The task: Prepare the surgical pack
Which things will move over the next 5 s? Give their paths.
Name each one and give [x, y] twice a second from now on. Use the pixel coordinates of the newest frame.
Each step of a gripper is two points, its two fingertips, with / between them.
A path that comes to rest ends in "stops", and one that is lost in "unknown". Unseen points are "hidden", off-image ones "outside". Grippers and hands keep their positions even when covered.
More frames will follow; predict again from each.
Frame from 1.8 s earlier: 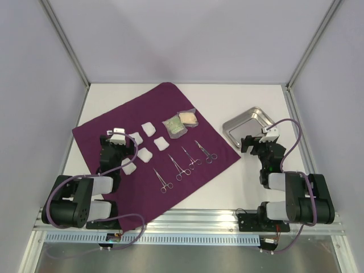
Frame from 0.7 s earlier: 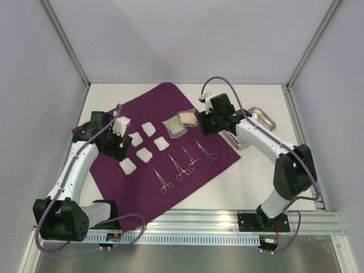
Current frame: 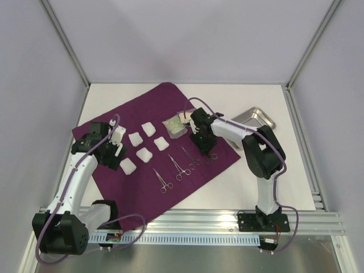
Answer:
steel surgical scissors: [206, 152] [205, 152] [204, 147] [221, 124] [237, 124] [240, 128] stops
robot's left gripper: [99, 158]/[116, 166] [98, 157]/[116, 164] [98, 156]/[116, 164] [97, 156]/[115, 164] [97, 156]/[115, 164] [96, 156]/[114, 164] [96, 156]/[114, 164] [88, 160]/[107, 169] [82, 169]/[102, 178] stops
robot's right gripper: [202, 154]/[208, 150] [205, 152]/[205, 151] [205, 148]/[205, 148] [215, 129]/[215, 129] [242, 121]/[242, 121] [241, 130]/[241, 131] [238, 125]/[242, 132] [200, 116]/[213, 116] [189, 154]/[197, 151] [187, 158]/[193, 154] [189, 158]/[190, 157]

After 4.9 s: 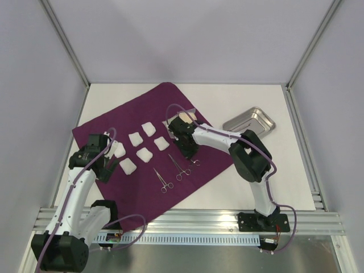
small steel scissors: [191, 159] [191, 154] [192, 151] [192, 151] [193, 151] [193, 148] [217, 136] [241, 129] [242, 134] stops
robot's right gripper: [189, 158]/[190, 157] [190, 152]/[190, 152] [196, 135]/[196, 135] [192, 151]/[194, 151] [194, 152]/[195, 151] [194, 151]/[194, 151] [206, 131]/[207, 131] [244, 131]/[244, 131] [244, 135]/[244, 136] [244, 129]/[247, 132] [186, 145]/[191, 144]

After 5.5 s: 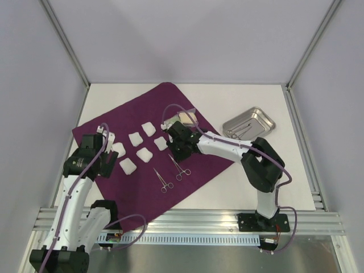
steel forceps: [180, 167] [180, 167] [180, 167] [180, 167] [190, 158] [217, 133] [241, 127] [245, 133] stops
robot's left gripper: [83, 164]/[104, 170] [81, 164]/[103, 170] [81, 164]/[103, 170] [81, 164]/[103, 170] [81, 164]/[102, 170] [81, 164]/[102, 170] [81, 164]/[102, 169] [81, 165]/[102, 170] [90, 148]/[111, 155] [110, 143]/[129, 150] [103, 148]/[124, 154]
robot's right gripper: [176, 161]/[179, 159] [181, 166]/[182, 165] [181, 167]/[183, 166] [180, 169]/[182, 167] [181, 167]/[181, 167] [201, 137]/[201, 137] [244, 124]/[244, 124] [245, 134]/[245, 134] [243, 133]/[248, 137] [208, 128]/[216, 129] [163, 174]/[166, 172]

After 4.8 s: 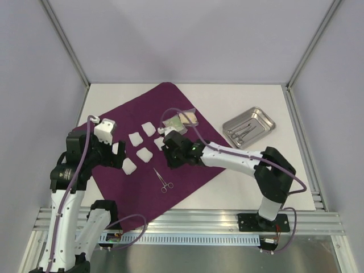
steel forceps: [163, 180] [163, 180] [163, 180] [163, 180] [176, 164] [207, 135] [242, 127] [242, 130] hidden hidden [242, 131]
robot's left gripper: [106, 148]/[126, 155] [102, 148]/[123, 154] [101, 147]/[123, 153] [100, 147]/[122, 153] [100, 147]/[122, 153] [100, 148]/[121, 153] [101, 148]/[122, 153] [102, 149]/[122, 154] [100, 148]/[121, 153] [106, 143]/[122, 146] [108, 148]/[119, 146]
robot's right gripper: [169, 164]/[173, 162] [163, 178]/[166, 176] [164, 182]/[166, 181] [164, 180]/[164, 180] [170, 173]/[170, 173] [212, 132]/[213, 132] [243, 128]/[243, 128] [240, 130]/[240, 130] [235, 118]/[241, 124] [194, 126]/[203, 127] [193, 142]/[201, 142]

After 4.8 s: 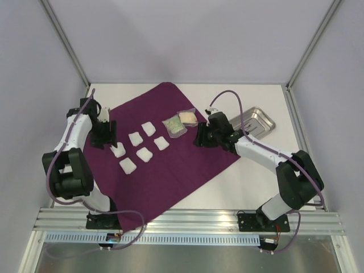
white gauze pad: [118, 150] [118, 150] [118, 150] [118, 150] [118, 149] [119, 145] [133, 138] [136, 137] stops
robot's left gripper: [105, 148]/[118, 146] [109, 150]/[119, 148] [113, 150]/[118, 149] [112, 147]/[118, 146] [115, 146]/[115, 146] [114, 140]/[114, 140] [133, 131]/[133, 131] [135, 132]/[135, 132] [132, 131]/[132, 131] [126, 139]/[132, 137] [131, 136]/[135, 135]

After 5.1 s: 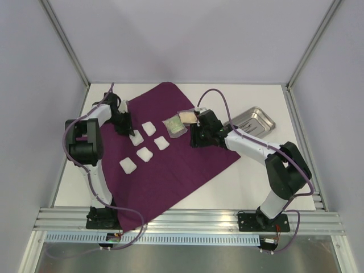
white gauze pad: [136, 138] [137, 137] [146, 127] [149, 125] [150, 126] [155, 122] [151, 126] [150, 128] stops
white gauze pad: [136, 138] [137, 137] [146, 128] [149, 126] [150, 127] [154, 123] [151, 127] [150, 129] stops
robot's left gripper: [131, 136]/[135, 135] [134, 135]/[134, 135] [142, 124]/[142, 124] [148, 123]/[148, 123] [148, 123]/[148, 123] [153, 119]/[153, 119] [149, 123]/[149, 123] [146, 125]/[146, 125] stops
robot's right gripper: [191, 144]/[199, 143] [191, 144]/[199, 142] [190, 143]/[198, 142] [188, 141]/[196, 140] [174, 125]/[182, 123] [177, 130]/[185, 129] [174, 127]/[182, 126] [154, 122]/[161, 122] [151, 125]/[156, 126] [150, 127]/[153, 128] [151, 128]/[151, 129]

